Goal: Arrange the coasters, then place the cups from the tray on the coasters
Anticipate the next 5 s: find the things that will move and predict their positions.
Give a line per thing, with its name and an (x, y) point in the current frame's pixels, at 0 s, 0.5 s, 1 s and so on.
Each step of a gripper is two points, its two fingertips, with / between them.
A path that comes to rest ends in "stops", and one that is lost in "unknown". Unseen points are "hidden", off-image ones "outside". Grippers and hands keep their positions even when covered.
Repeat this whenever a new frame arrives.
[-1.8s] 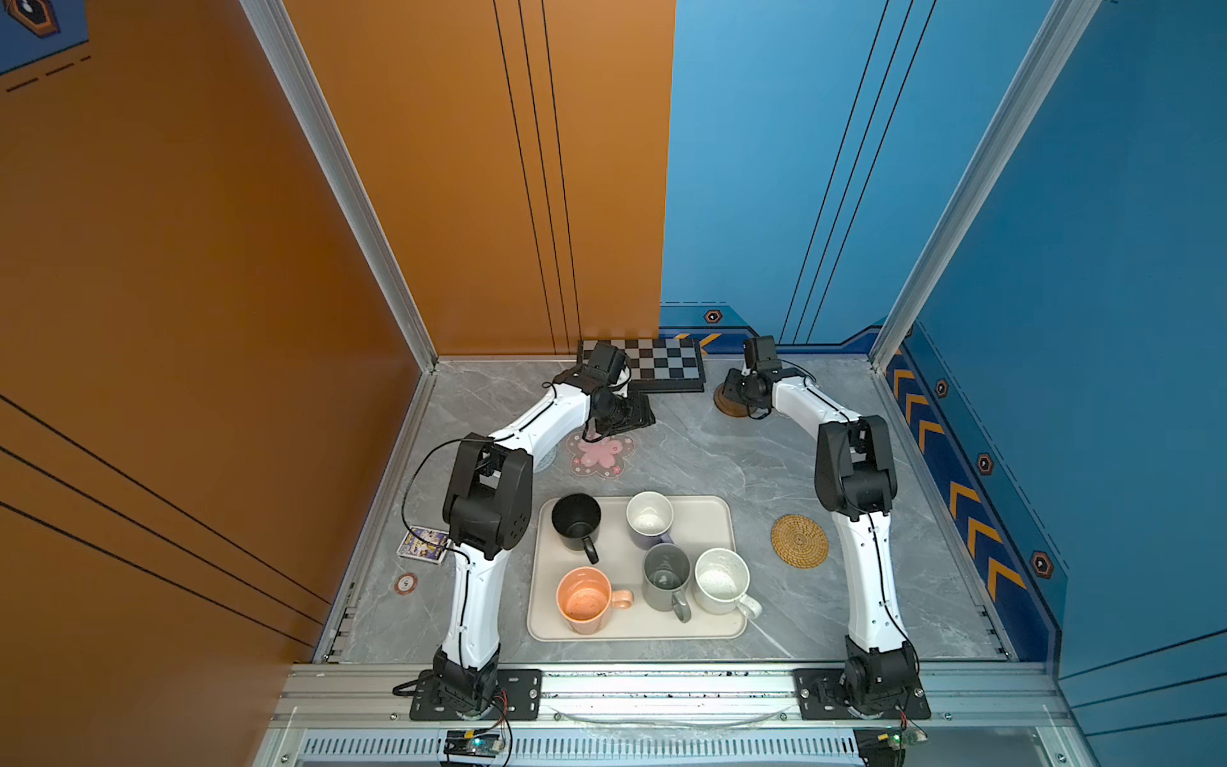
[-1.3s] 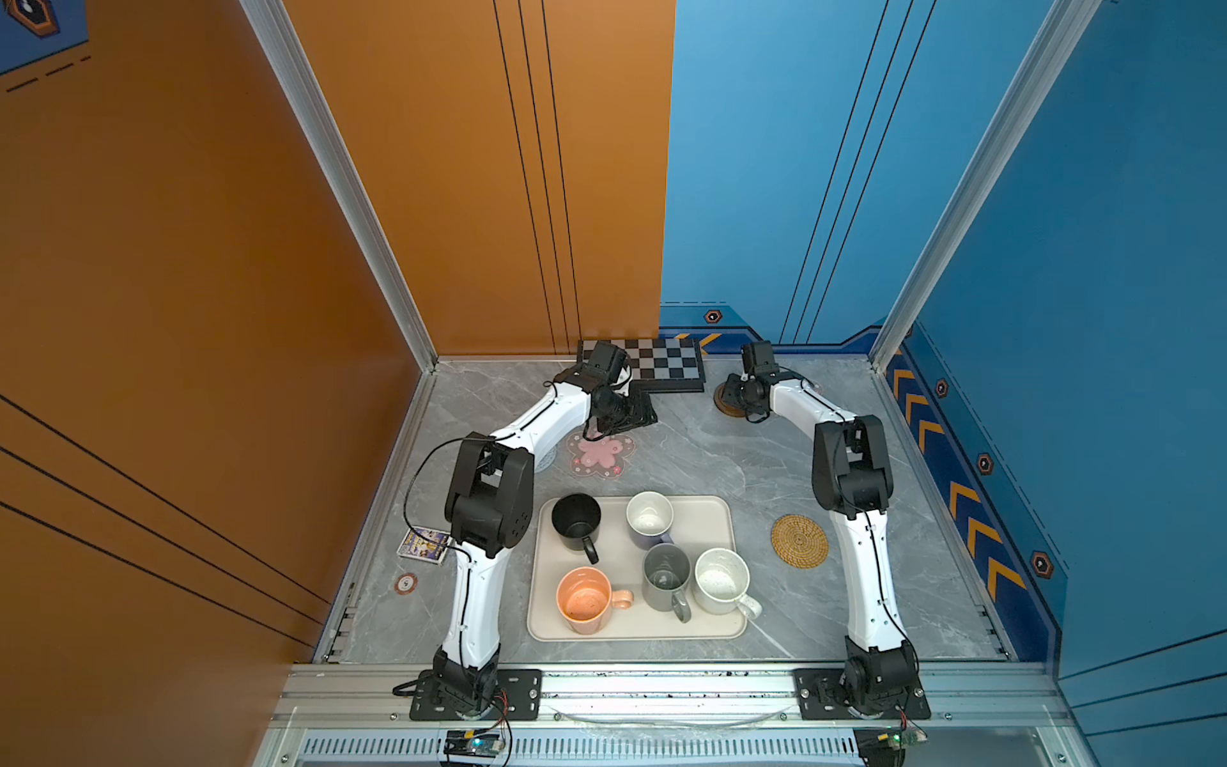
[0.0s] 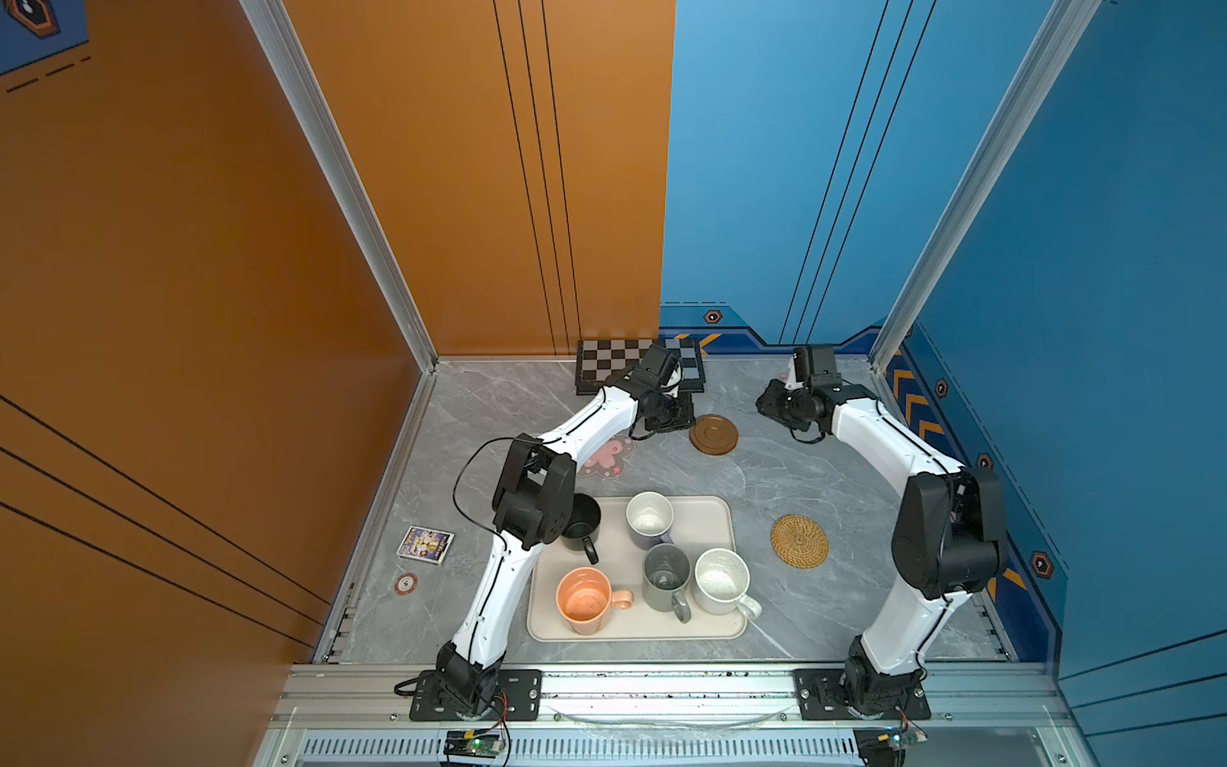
round brown wooden coaster: (713, 433) (715, 435) (715, 435) (703, 437) (689, 439) (675, 448) stops
robot's left gripper: (689, 424)/(697, 422) (729, 441)/(735, 441) (714, 438)/(720, 437) (703, 434)/(709, 433) (678, 446)/(684, 445) (670, 460)/(676, 459) (690, 464)/(697, 462) (684, 456)/(690, 454) (671, 447)/(675, 446) (676, 453)/(679, 452) (682, 452)/(685, 451)
robot's right gripper: (756, 403)/(771, 410) (787, 420)/(806, 431) (797, 429)/(817, 440) (793, 434)/(813, 445) (790, 435)/(809, 446) (785, 437)/(804, 449) stops

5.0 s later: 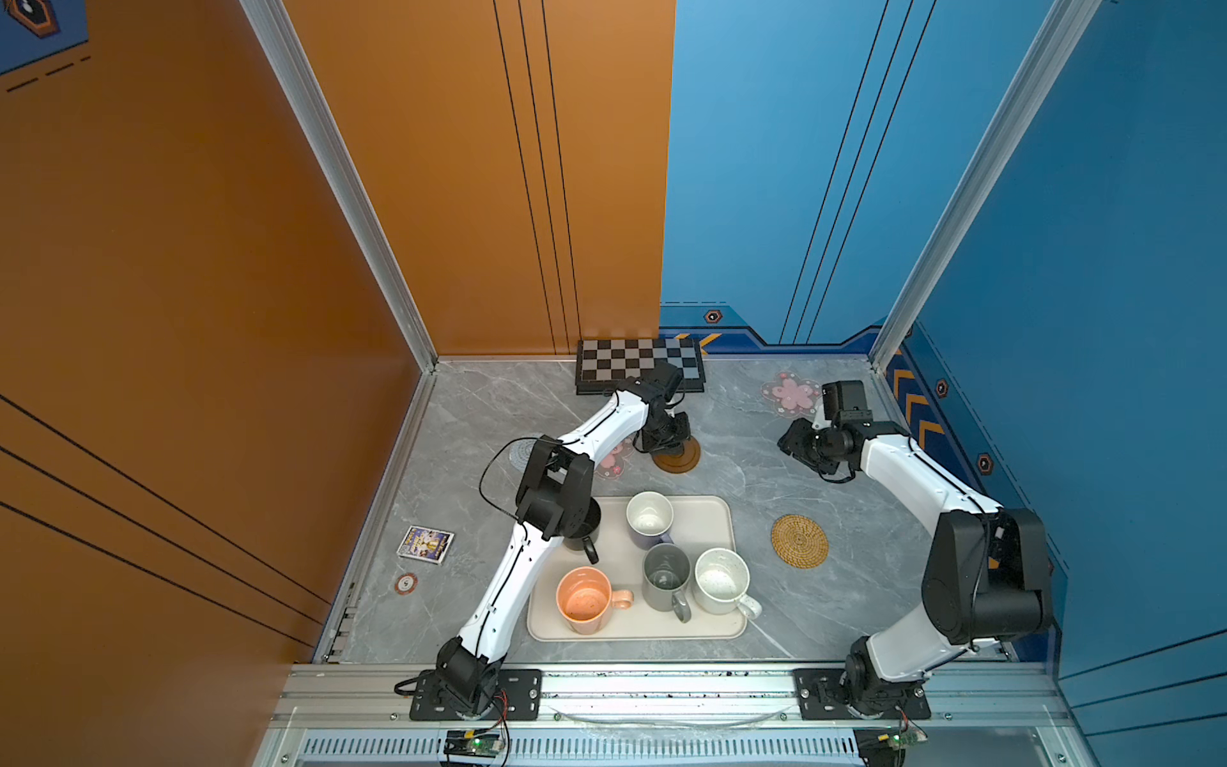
robot's left gripper: (682, 451)/(685, 451) (684, 451)/(688, 450) (678, 395)/(697, 391) (627, 408)/(653, 403) (622, 408)/(648, 403) (621, 412)/(646, 405) (624, 411)/(647, 403) (625, 412)/(648, 404) (622, 415)/(645, 407) (620, 411)/(644, 402) (625, 404)/(648, 395)
robot's right gripper: (779, 443)/(798, 455) (778, 444)/(797, 456) (790, 418)/(815, 433) (799, 380)/(832, 395) (806, 379)/(834, 397) (798, 374)/(822, 393) (798, 372)/(821, 390) (799, 377)/(822, 395) (788, 386)/(811, 403) (780, 400)/(804, 416) (787, 367)/(814, 380)

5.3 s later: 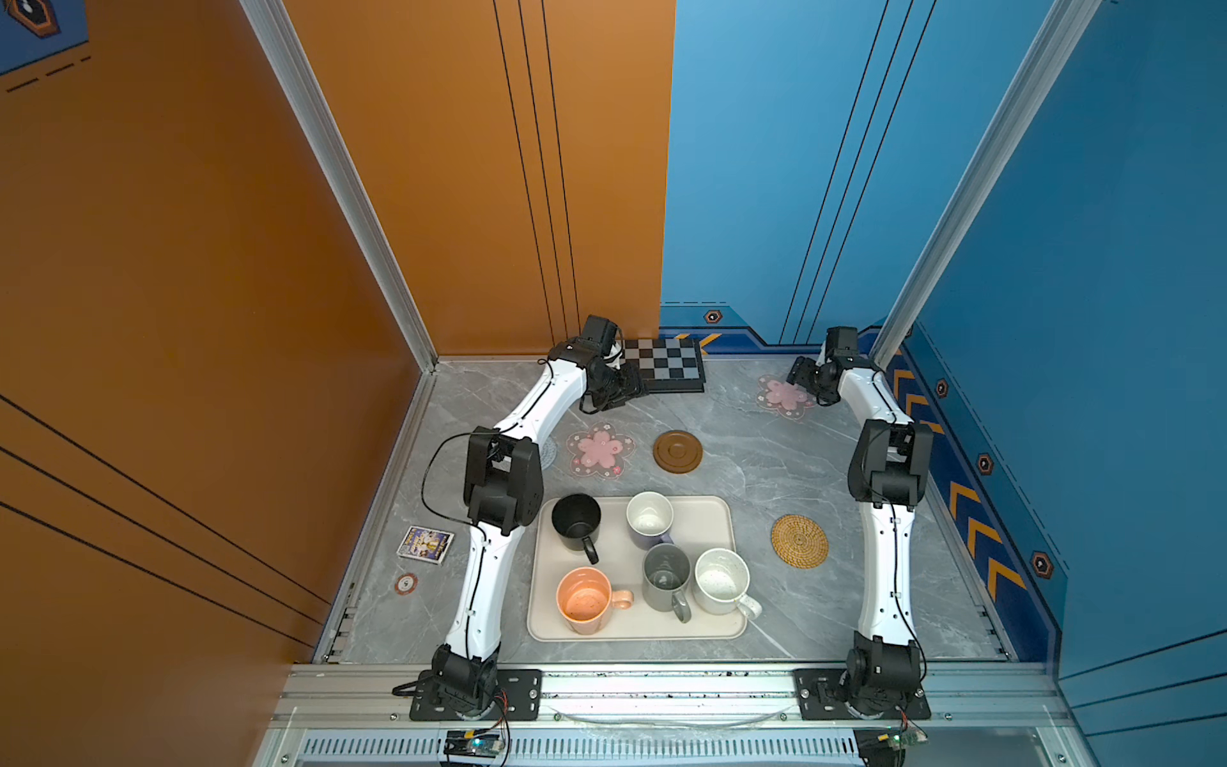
pink flower-shaped coaster: (784, 395) (782, 393) (778, 395) (769, 402) (759, 408) stops
robot's left gripper: (625, 401)/(648, 391) (626, 405)/(648, 395) (624, 404)/(645, 393) (620, 408)/(642, 397) (615, 410)/(637, 399) (606, 409)/(628, 398) stops
robot's right gripper: (790, 374)/(817, 388) (784, 363)/(809, 379) (778, 362)/(799, 379) (768, 374)/(790, 390) (757, 384)/(781, 398) (754, 397)/(782, 407) (755, 396)/(783, 407) (747, 389)/(777, 397) (743, 359)/(770, 367) (728, 368)/(752, 377) (725, 372)/(750, 382)

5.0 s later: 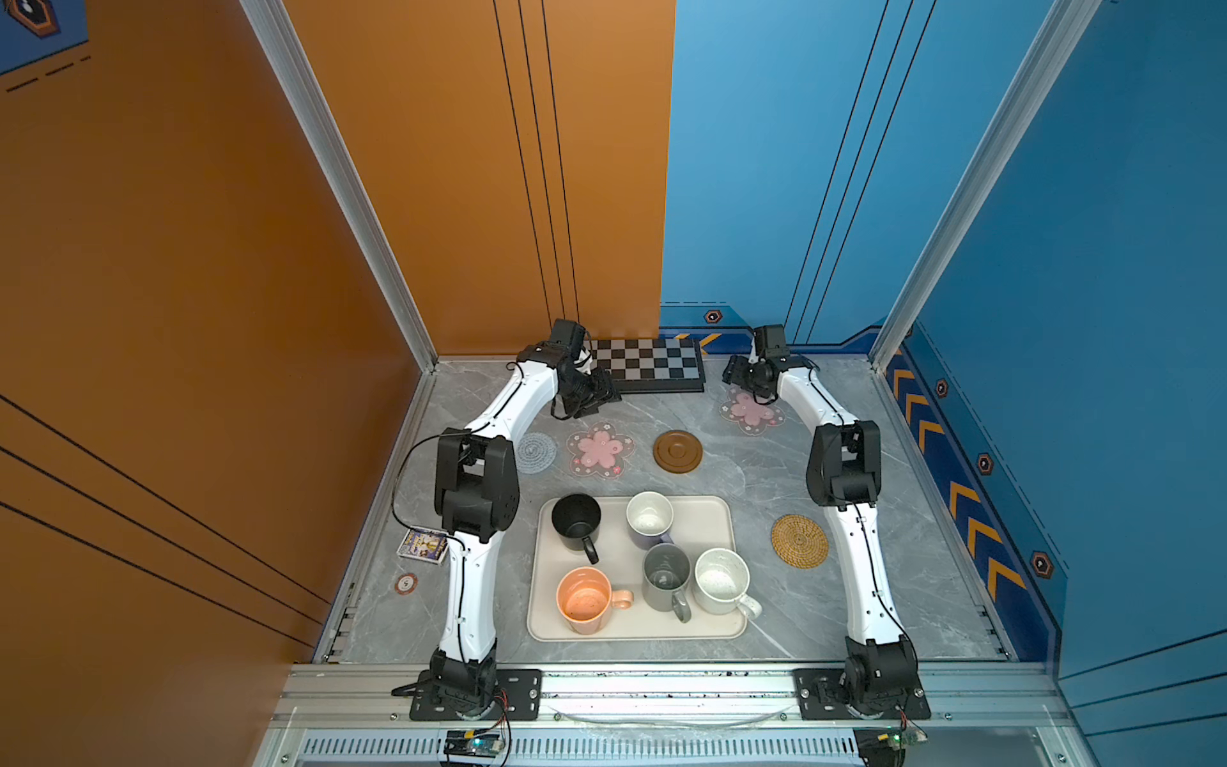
pink flower-shaped coaster: (752, 410) (754, 410) (754, 420) (759, 444) (759, 457) (761, 460) (757, 458) stops
robot's left gripper: (599, 409)/(620, 397) (598, 416)/(619, 404) (593, 413)/(616, 401) (591, 416)/(614, 405) (591, 416)/(615, 405) (591, 422)/(616, 412) (593, 429)/(618, 419) stops
robot's right gripper: (725, 372)/(750, 382) (730, 377)/(755, 388) (730, 389)/(756, 397) (739, 413)/(766, 421) (747, 430)/(775, 438) (763, 421)/(793, 431) (771, 472)/(802, 484) (761, 463)/(790, 476) (757, 449)/(784, 463) (758, 450)/(785, 464) (752, 471)/(782, 480)

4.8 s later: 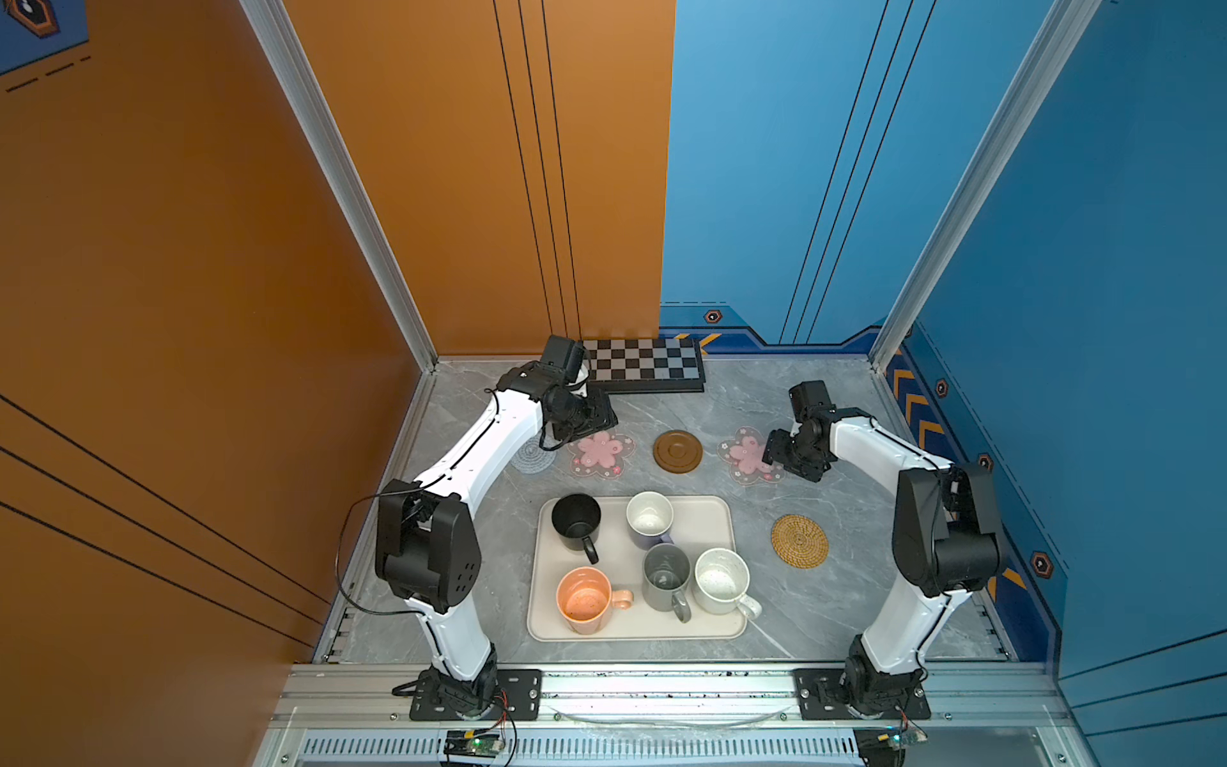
robot's right gripper: (765, 460)/(795, 471) (739, 485)/(769, 491) (736, 483)/(765, 489) (729, 469)/(757, 475) (726, 463)/(753, 470) (727, 466)/(754, 474) (736, 413)/(763, 422) (743, 411)/(771, 416) (739, 409)/(767, 412) (731, 411)/(759, 413) (736, 420)/(764, 420)

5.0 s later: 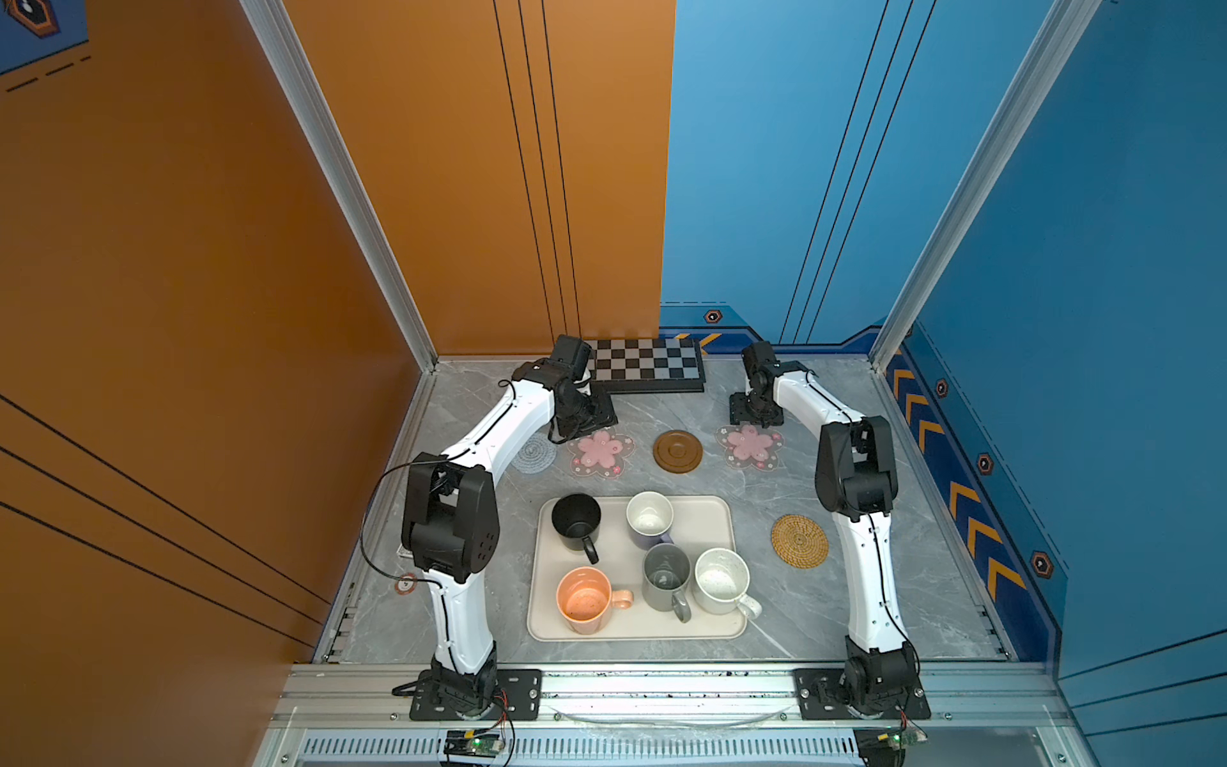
robot's left gripper: (592, 430)/(616, 421) (591, 434)/(616, 425) (591, 434)/(616, 425) (607, 425)/(629, 418) (623, 421)/(644, 414) (625, 429)/(645, 421) (618, 428)/(638, 420) (617, 427)/(637, 419) (602, 391)/(625, 382) (576, 441)/(602, 434) (586, 464)/(610, 456)
robot's right gripper: (736, 420)/(764, 420) (731, 421)/(759, 421) (732, 422)/(761, 423) (748, 390)/(779, 394) (772, 413)/(806, 419) (772, 415)/(805, 423) (771, 417)/(804, 426) (772, 413)/(806, 422) (780, 422)/(814, 432) (794, 461)/(831, 472) (796, 471)/(833, 482)

